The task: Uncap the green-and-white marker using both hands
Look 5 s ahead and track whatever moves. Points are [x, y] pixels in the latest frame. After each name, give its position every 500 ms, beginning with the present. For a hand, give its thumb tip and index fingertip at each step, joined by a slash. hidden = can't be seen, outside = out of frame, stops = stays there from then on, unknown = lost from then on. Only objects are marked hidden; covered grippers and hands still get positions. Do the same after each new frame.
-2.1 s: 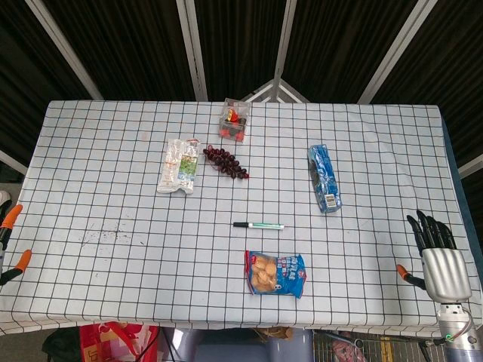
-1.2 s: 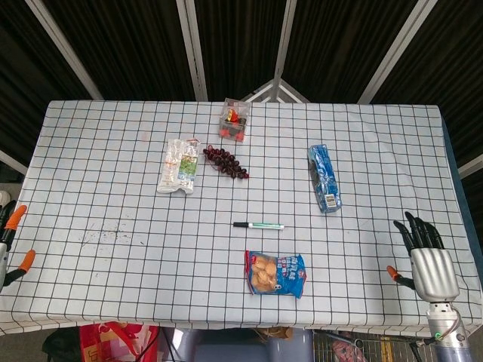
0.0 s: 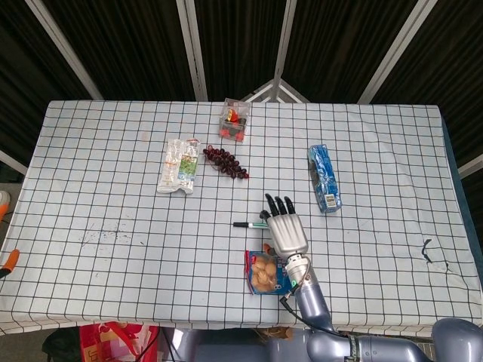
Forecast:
green-and-white marker: [264, 226] [264, 226] [264, 226] [264, 226] [264, 226] [265, 227] [265, 226] [263, 226] [263, 225] [251, 226] [220, 226]
black marker cap: [241, 225] [241, 225] [241, 225] [241, 225] [241, 225] [241, 225] [241, 224] [238, 224] [237, 224] [224, 227] [192, 227]
left robot hand: [17, 250]/[7, 204] [17, 250]/[8, 204] [22, 249]/[14, 204] [26, 248]/[18, 204] [28, 248]/[21, 204] [29, 248]/[22, 204] [29, 248]/[23, 204] [29, 248]/[23, 204] [39, 245]/[32, 202] [80, 242]/[80, 199] [120, 245]/[126, 208]
right robot hand: [266, 245]/[262, 216] [273, 236]/[273, 216] [270, 235]/[271, 218] [273, 232]/[274, 219] [274, 232]/[275, 221] [273, 231]/[275, 223] [273, 231]/[275, 223] [271, 230]/[273, 223] [272, 230]/[273, 222] [263, 231]/[264, 222] [232, 230]/[232, 222]

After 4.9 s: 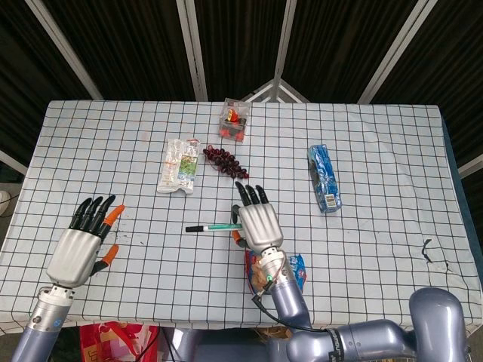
green-and-white marker: [223, 227] [210, 221] [200, 223] [195, 228] [194, 228] [195, 228] [196, 228] [197, 228] [203, 227] [223, 223] [237, 232]
black marker cap: [195, 228] [181, 222] [171, 226] [166, 231] [166, 231] [166, 231] [167, 231] [166, 232] [161, 232] [144, 228] [154, 233]
left robot hand: [116, 246]/[122, 207] [133, 243]/[142, 211] [148, 240]/[157, 214] [157, 237]/[165, 218] [159, 238]/[166, 221] [160, 237]/[166, 223] [162, 235]/[166, 225] [162, 236]/[165, 227] [157, 236]/[160, 227] [140, 233]/[142, 224] [148, 232]/[154, 200]
right robot hand: [235, 232]/[235, 223] [222, 225]/[223, 217] [214, 228]/[214, 219] [209, 232]/[209, 223] [208, 232]/[208, 224] [208, 232]/[208, 224] [209, 232]/[209, 223] [209, 232]/[209, 224] [216, 231]/[216, 223] [236, 227]/[237, 219] [249, 231]/[248, 205]

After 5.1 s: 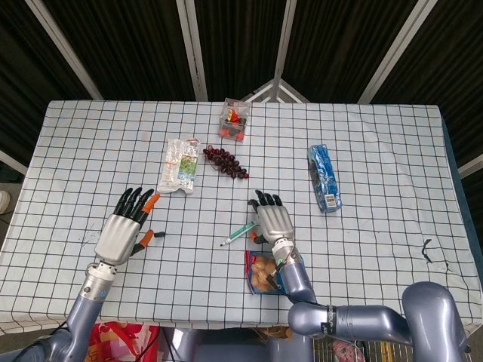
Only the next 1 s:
left robot hand: [151, 232]/[158, 195] [97, 225]/[97, 186] [38, 234]/[24, 190]
right robot hand: [251, 232]/[250, 202] [286, 216]/[294, 168] [366, 222]/[371, 173]

